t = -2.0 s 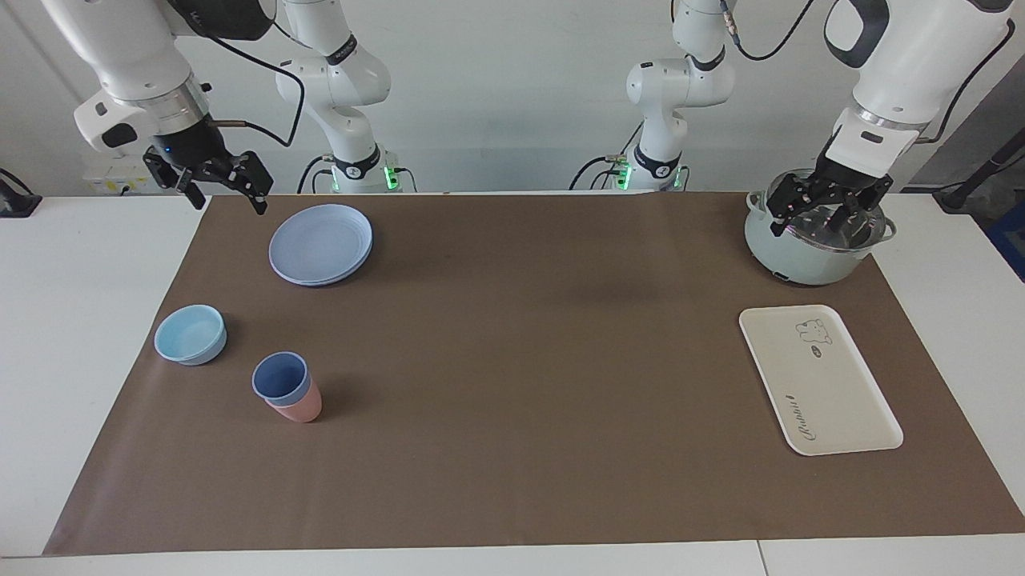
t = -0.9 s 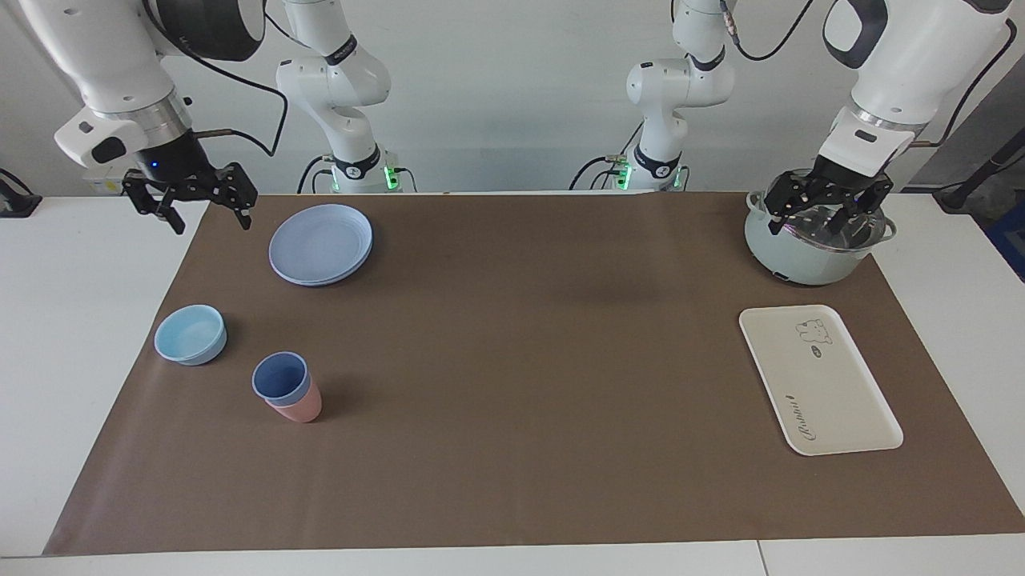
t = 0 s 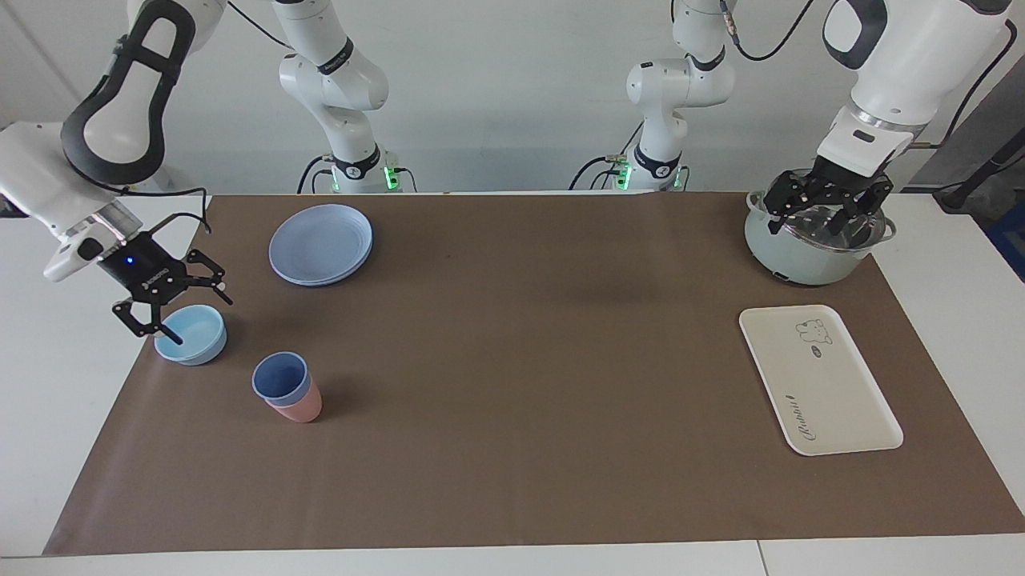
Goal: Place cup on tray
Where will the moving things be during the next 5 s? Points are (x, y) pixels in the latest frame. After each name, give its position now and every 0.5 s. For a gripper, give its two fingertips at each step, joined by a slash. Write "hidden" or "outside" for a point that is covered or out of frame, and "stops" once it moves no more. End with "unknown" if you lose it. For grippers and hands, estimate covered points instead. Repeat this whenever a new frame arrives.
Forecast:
blue cup: (287, 386) (287, 386) (287, 386) (287, 386) (287, 386) (287, 386) (287, 386) (289, 386) (280, 387) (286, 359) (355, 335)
pink cup: (293, 394) (293, 394) (293, 394) (293, 394) (293, 394) (293, 394) (294, 394) (296, 394) (287, 394) (287, 359) (352, 333)
robot's left gripper: (776, 230)/(832, 230) (774, 231)/(830, 231) (775, 231)/(831, 232) (775, 232)/(831, 232) (775, 233)/(831, 233) (775, 233)/(831, 233) (775, 233)/(831, 233) (774, 235)/(830, 235) (774, 235)/(830, 235) (772, 233)/(828, 234) (715, 232)/(764, 236)
robot's right gripper: (183, 341)/(230, 305) (225, 373)/(263, 334) (250, 393)/(283, 353) (264, 401)/(298, 360) (272, 406)/(307, 365) (273, 412)/(309, 371) (277, 415)/(314, 374) (288, 418)/(322, 381) (280, 422)/(314, 386) (282, 391)/(321, 355) (324, 354)/(371, 326)

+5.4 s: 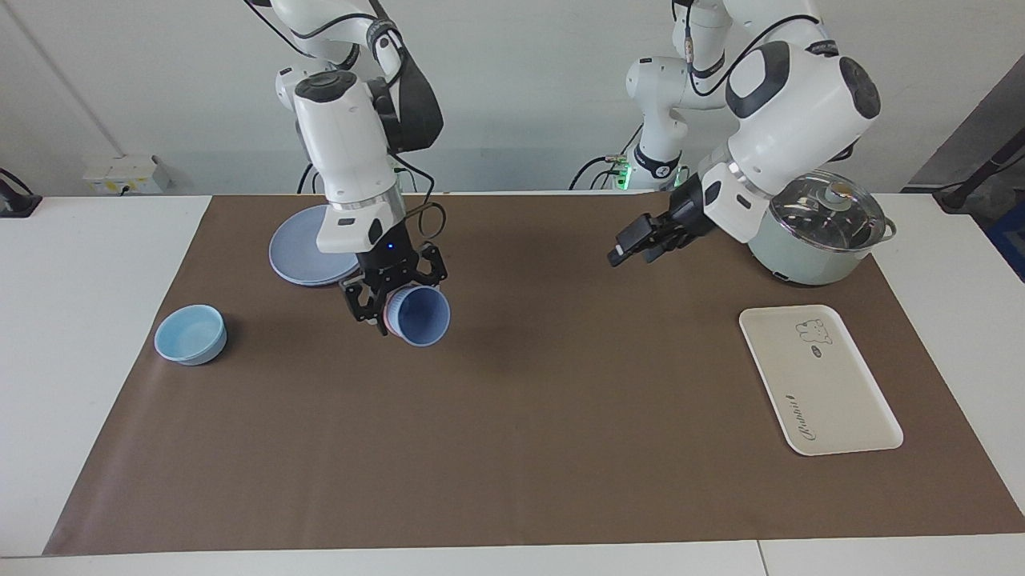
blue cup: (416, 314) (444, 297) (454, 291) (453, 291) (464, 295) (585, 340) (735, 361) (838, 361) (862, 365) stops
pink cup: (410, 310) (420, 297) (422, 291) (421, 291) (418, 292) (421, 294) (390, 321) (327, 360) (298, 380) (290, 386) (298, 391)
robot's left gripper: (614, 261)/(646, 257) (514, 302)/(534, 293) (478, 300)/(498, 291) (471, 292)/(476, 290) (481, 295)/(484, 294) (602, 340)/(604, 338) (762, 367)/(766, 366) (870, 361)/(873, 361) (888, 369)/(892, 369) (878, 371)/(911, 370) (870, 342)/(926, 343)
robot's right gripper: (386, 333)/(431, 310) (427, 317)/(462, 292) (430, 315)/(459, 289) (429, 315)/(458, 289) (425, 317)/(454, 292) (426, 317)/(455, 291) (381, 347)/(420, 317) (316, 391)/(356, 355) (295, 409)/(328, 371) (288, 411)/(319, 373) (296, 416)/(326, 379)

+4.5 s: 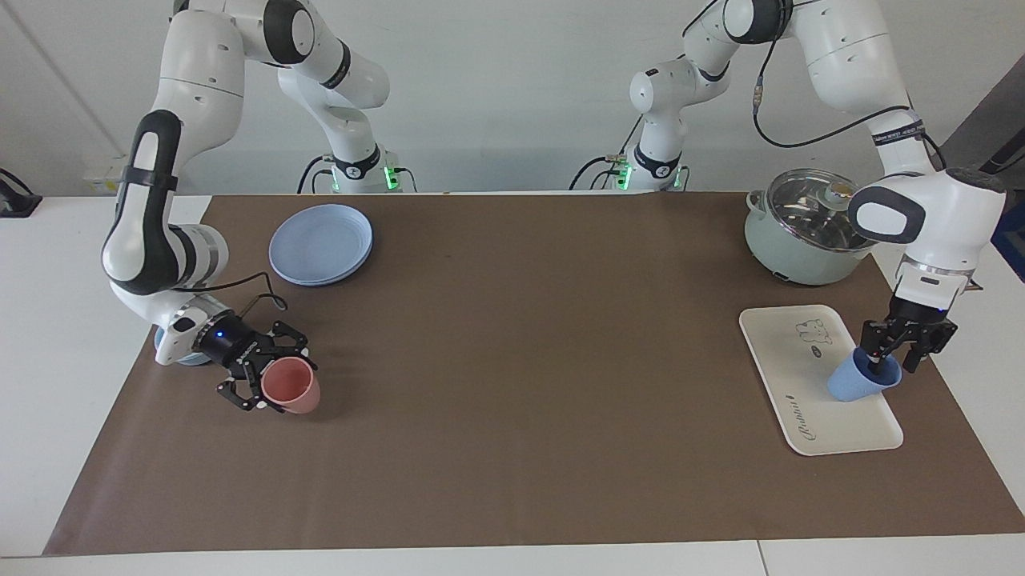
robot's left gripper: (878, 372)/(910, 370) (872, 343)/(928, 344) (792, 300)/(847, 298) (764, 216)/(820, 215) (744, 211)/(801, 211) (758, 211)/(814, 210) (757, 211)/(811, 211) (761, 206)/(816, 206) (750, 216)/(803, 215) (755, 217)/(809, 215) (761, 221)/(815, 218)
robot's right gripper: (288, 411)/(319, 373) (296, 416)/(326, 378) (293, 417)/(327, 375) (276, 407)/(313, 361) (239, 358)/(284, 312) (257, 333)/(314, 302) (233, 280)/(292, 269) (196, 208)/(255, 210) (205, 192)/(263, 196) (209, 195)/(267, 199) (214, 206)/(272, 209)

